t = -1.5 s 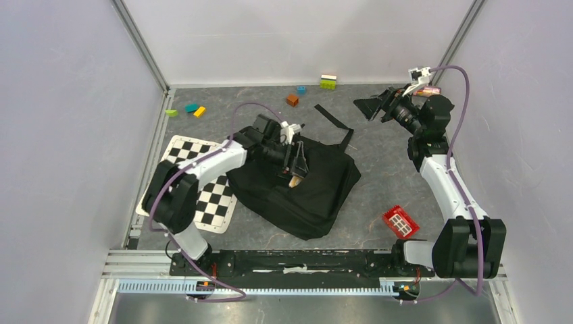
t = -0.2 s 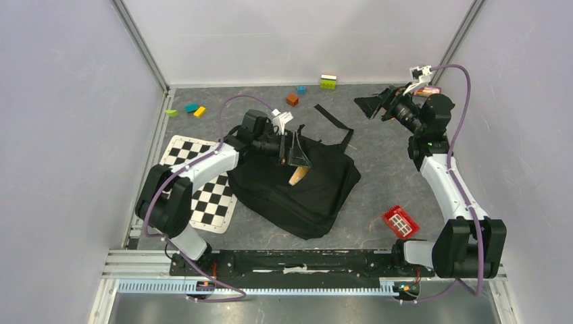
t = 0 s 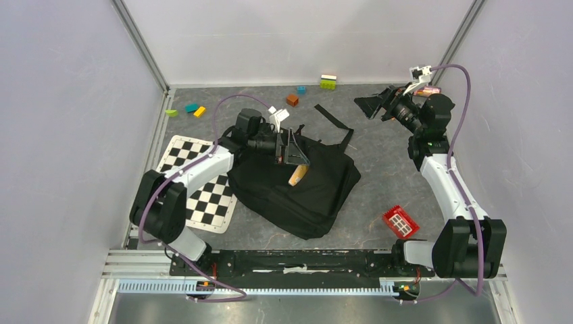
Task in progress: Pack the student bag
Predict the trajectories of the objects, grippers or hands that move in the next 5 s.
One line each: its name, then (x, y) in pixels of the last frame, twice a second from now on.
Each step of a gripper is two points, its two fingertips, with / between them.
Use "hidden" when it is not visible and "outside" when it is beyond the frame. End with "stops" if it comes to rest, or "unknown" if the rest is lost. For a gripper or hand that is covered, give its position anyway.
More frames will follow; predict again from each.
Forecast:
black backpack: (295, 184) (296, 185) (296, 185) (299, 185) (304, 184) stops
tan book: (299, 175) (301, 175) (303, 175) (306, 176) (309, 177) stops
clear pencil tube with pink cap: (425, 91) (425, 91) (425, 91) (425, 91) (425, 91) (425, 91) (425, 91) (423, 93) (422, 100) (420, 108) (419, 113)
robot's left gripper: (299, 163)/(309, 163) (291, 166)/(299, 166) (305, 181)/(305, 181) (319, 187)/(319, 187) (297, 170)/(315, 175) (264, 151)/(284, 150) (256, 153)/(277, 150) (252, 158)/(273, 153) stops
robot's right gripper: (357, 99)/(372, 95) (357, 98)/(372, 95) (357, 99)/(372, 95) (357, 99)/(372, 96) (379, 97)/(402, 100) (388, 89)/(410, 92) (395, 75)/(414, 82) (407, 73)/(423, 84) (406, 96)/(423, 106) (430, 82)/(446, 97) (424, 92)/(430, 112)

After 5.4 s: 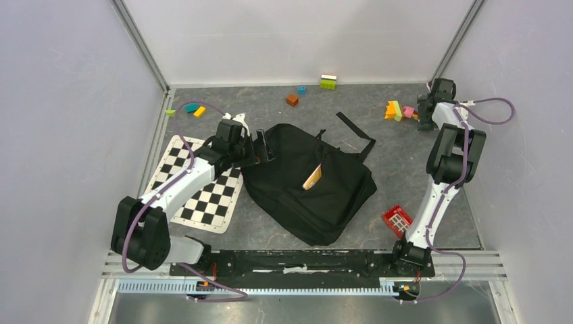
clear pencil tube with pink cap: (418, 115) (418, 115) (417, 115) (411, 137) (393, 158) (358, 137) (323, 117) (299, 116) (292, 121) (283, 133) (270, 149)
robot's left gripper: (252, 160)/(273, 156) (253, 159)/(273, 155) (249, 156)/(270, 152) (246, 154)/(268, 151) (257, 134)/(278, 131) (270, 123)/(288, 118) (298, 114)/(312, 110) (292, 112)/(306, 106) (292, 113)/(301, 109) (282, 126)/(293, 124) (266, 148)/(278, 147)
robot's right gripper: (421, 105)/(422, 125) (420, 108)/(416, 126) (416, 112)/(413, 121) (417, 133)/(416, 142) (381, 159)/(387, 167) (368, 132)/(377, 134) (306, 123)/(314, 120) (293, 125)/(300, 121) (287, 130)/(295, 124) (294, 124)/(309, 112) (313, 150)/(335, 136)

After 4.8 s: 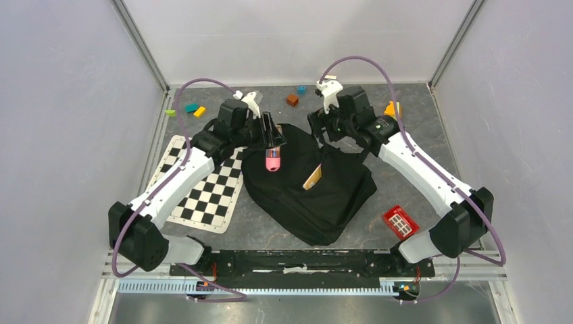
black backpack: (308, 183) (309, 180) (310, 177) (309, 159) stops
tan book: (312, 177) (314, 169) (316, 161) (314, 133) (318, 130) hidden hidden (325, 129) stops
clear pencil tube with pink cap: (273, 149) (265, 150) (257, 152) (259, 151) (264, 150) stops
robot's left gripper: (274, 142)/(285, 141) (259, 152)/(272, 150) (253, 148)/(266, 146) (259, 144)/(271, 143) (264, 144)/(275, 142) stops
robot's right gripper: (313, 136)/(333, 123) (314, 165)/(334, 150) (332, 154)/(332, 154) (309, 110)/(309, 109) (309, 120)/(326, 100) (319, 131)/(331, 116) (336, 131)/(348, 116) (314, 120)/(333, 103) (289, 127)/(301, 114) (295, 130)/(308, 118) (295, 131)/(307, 118)

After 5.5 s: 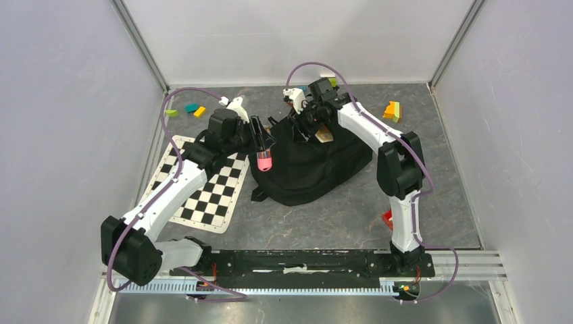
clear pencil tube with pink cap: (264, 149) (263, 149) (272, 138) (281, 126) (299, 131) (317, 137) (315, 142) (303, 147) (293, 160) stops
robot's left gripper: (263, 142)/(275, 140) (263, 143)/(274, 141) (263, 142)/(275, 140) (280, 118)/(290, 112) (301, 118)/(310, 110) (316, 133)/(326, 125) (315, 140)/(330, 130) (297, 139)/(319, 133) (281, 159)/(302, 162) (271, 161)/(290, 170) (278, 164)/(290, 171)
robot's right gripper: (294, 141)/(299, 134) (301, 150)/(305, 145) (307, 156)/(313, 150) (314, 129)/(329, 118) (321, 129)/(336, 117) (334, 118)/(334, 118) (329, 119)/(329, 119) stops

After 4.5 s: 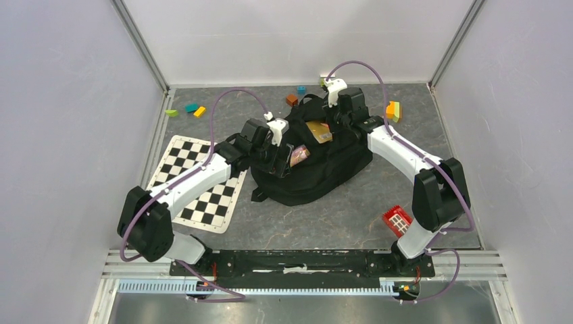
clear pencil tube with pink cap: (292, 161) (291, 159) (303, 141) (313, 134) (314, 140) (316, 131) (313, 127) stops
robot's left gripper: (271, 161)/(290, 170) (278, 164)/(289, 171) (291, 156)/(297, 159) (305, 153)/(312, 151) (310, 150)/(316, 145) (316, 133)/(321, 126) (312, 131)/(323, 120) (278, 119)/(296, 108) (272, 124)/(290, 112) (269, 118)/(289, 111) (270, 132)/(288, 127)
robot's right gripper: (328, 120)/(328, 120) (327, 121)/(327, 121) (326, 120)/(326, 120) (326, 119)/(326, 119) (324, 118)/(324, 118) (323, 123)/(323, 123) (320, 127)/(326, 123) (314, 101)/(327, 94) (317, 119)/(317, 119) (304, 107)/(312, 104) (298, 113)/(306, 111)

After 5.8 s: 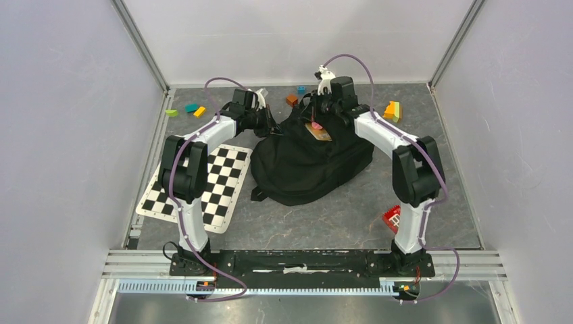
robot's left gripper: (283, 134)/(283, 134) (284, 134)/(284, 134) (272, 133)/(286, 125) (285, 118)/(299, 115) (285, 126)/(295, 125) (288, 127)/(291, 127) (290, 126)/(290, 126) (291, 125)/(291, 125) (291, 123)/(291, 123) (291, 124)/(291, 124) (268, 119)/(287, 113)
robot's right gripper: (302, 114)/(302, 114) (313, 126)/(313, 126) (315, 122)/(315, 122) (312, 126)/(313, 125) (307, 132)/(310, 130) (301, 127)/(303, 124) (305, 125)/(305, 125) (319, 130)/(319, 130) (331, 138)/(331, 138) (342, 152)/(342, 152) (337, 162)/(358, 148)

